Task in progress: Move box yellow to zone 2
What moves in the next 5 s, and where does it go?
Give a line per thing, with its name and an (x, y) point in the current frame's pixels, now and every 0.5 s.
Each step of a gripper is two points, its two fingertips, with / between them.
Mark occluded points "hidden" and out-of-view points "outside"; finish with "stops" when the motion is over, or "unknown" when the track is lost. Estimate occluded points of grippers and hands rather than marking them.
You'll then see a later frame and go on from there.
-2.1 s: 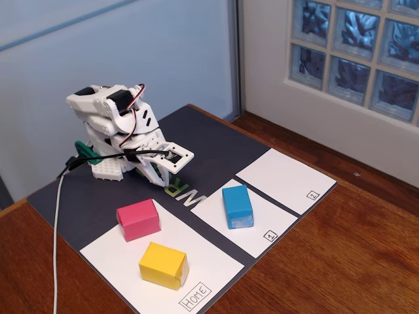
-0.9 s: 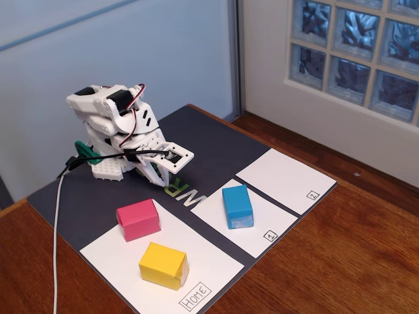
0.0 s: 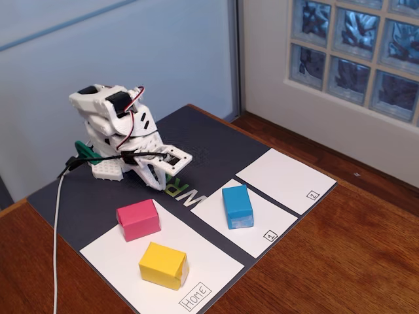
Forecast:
gripper: (159, 189)/(159, 189) (164, 182)/(164, 182) (159, 174)/(159, 174) (139, 190)/(139, 190) (144, 232)/(144, 232) (158, 242)/(158, 242) (166, 239)/(145, 275) (172, 236)/(149, 273) (161, 206)/(139, 241) (170, 227)/(149, 265) (175, 242)/(154, 281)

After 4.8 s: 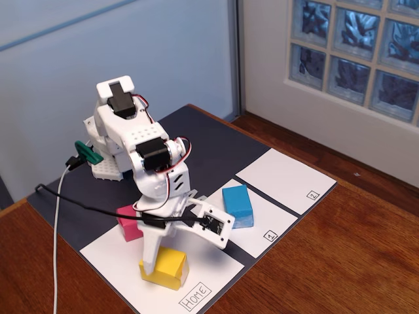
yellow box: (164, 266) (164, 266) (164, 266) (175, 237) (187, 208) (208, 160) (210, 131) (215, 122) (237, 128) (256, 149) (270, 161)
gripper: (173, 236)/(152, 275) (171, 251)/(150, 290) (172, 256)/(162, 275) (174, 249)/(159, 265) (189, 210)/(172, 223) (214, 150)/(203, 163) (212, 126)/(203, 137) (217, 120)/(207, 131) (244, 124)/(230, 134) (269, 150)/(254, 158) (283, 157)/(268, 167)

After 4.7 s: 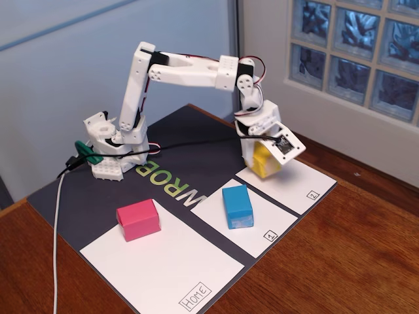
yellow box: (263, 160) (274, 162) (283, 164) (279, 167) (268, 168) (262, 168) stops
gripper: (273, 155)/(258, 164) (287, 158)/(272, 168) (288, 164)/(273, 173) (279, 168)/(263, 175) (274, 168)/(252, 178) (277, 165)/(253, 177) (279, 153)/(256, 167) (277, 132)/(255, 151) (247, 131)/(243, 136) (203, 148)/(203, 148) (171, 176)/(171, 176)

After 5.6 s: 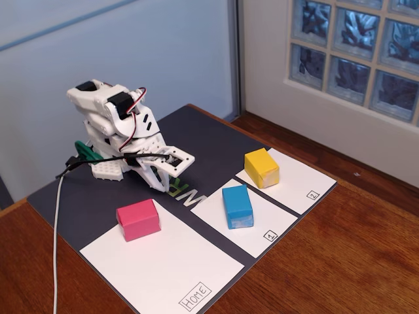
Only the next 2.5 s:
gripper: (166, 192)/(166, 192) (159, 187)/(159, 187) stops

